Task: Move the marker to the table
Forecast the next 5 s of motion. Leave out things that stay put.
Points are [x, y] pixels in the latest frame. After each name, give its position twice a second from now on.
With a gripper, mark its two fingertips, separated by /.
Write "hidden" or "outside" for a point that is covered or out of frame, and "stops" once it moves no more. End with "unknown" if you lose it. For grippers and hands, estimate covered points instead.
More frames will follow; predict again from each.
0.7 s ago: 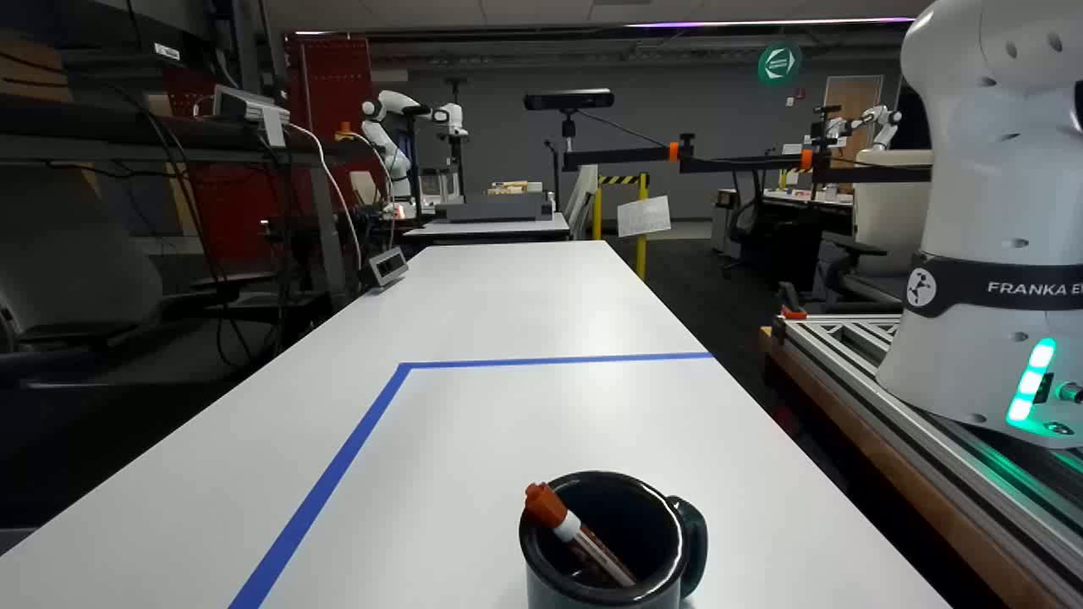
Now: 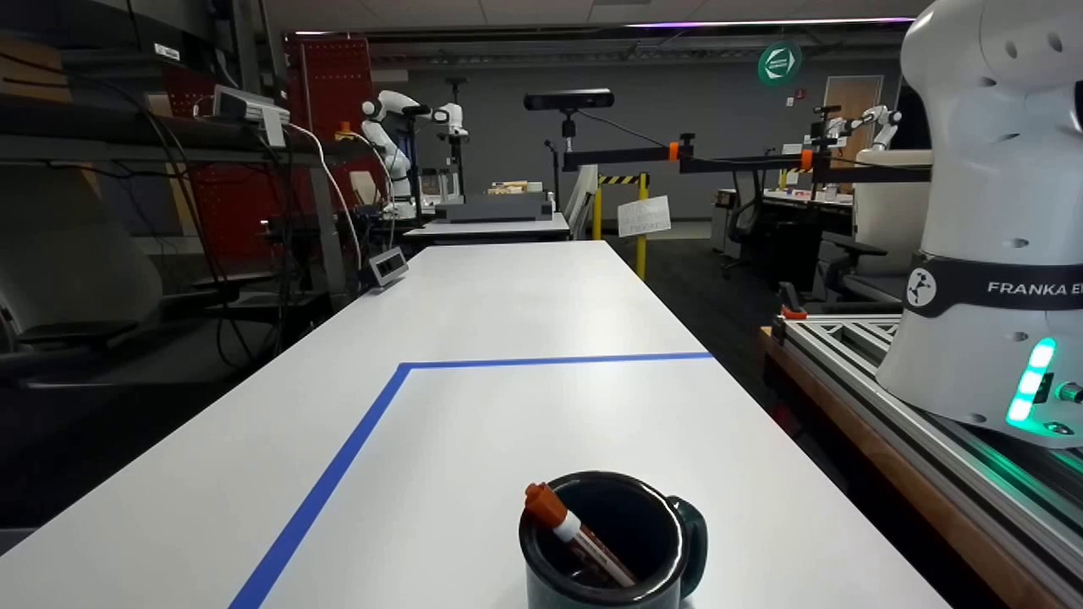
gripper: outside [558, 36]/outside [547, 105]/[543, 69] [539, 206]/[519, 201] [535, 294]/[509, 313] [541, 350]/[515, 386] [545, 385]/[518, 433] [542, 430]/[524, 468] [551, 454]/[536, 491] [553, 468]/[543, 494] [544, 476]/[539, 488]

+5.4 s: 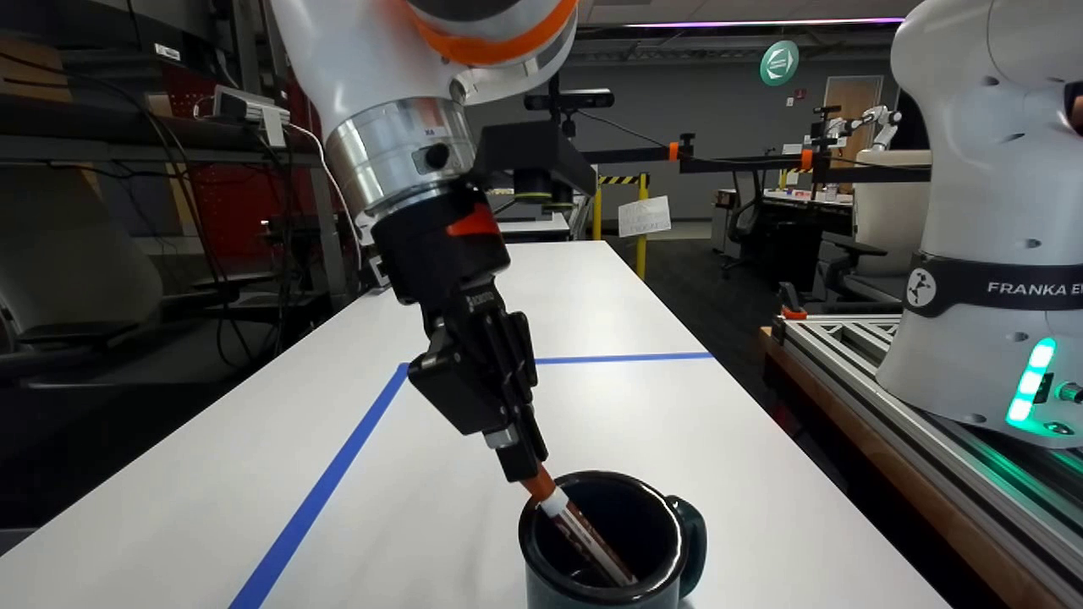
marker with orange-brown cap: [584, 536] [584, 417] [571, 347] [581, 402] [602, 456] [596, 473] [574, 468] [562, 470] [571, 486] [577, 496] [577, 496]
gripper: [533, 460]/[527, 471] [549, 344]/[541, 350] [508, 255]/[500, 257] [537, 358]/[533, 362] [556, 417]/[554, 422] [546, 439]/[544, 445] [515, 465]/[515, 474] [494, 484]/[493, 494] [478, 458]/[476, 476] [446, 378]/[425, 419] [430, 338]/[396, 375]

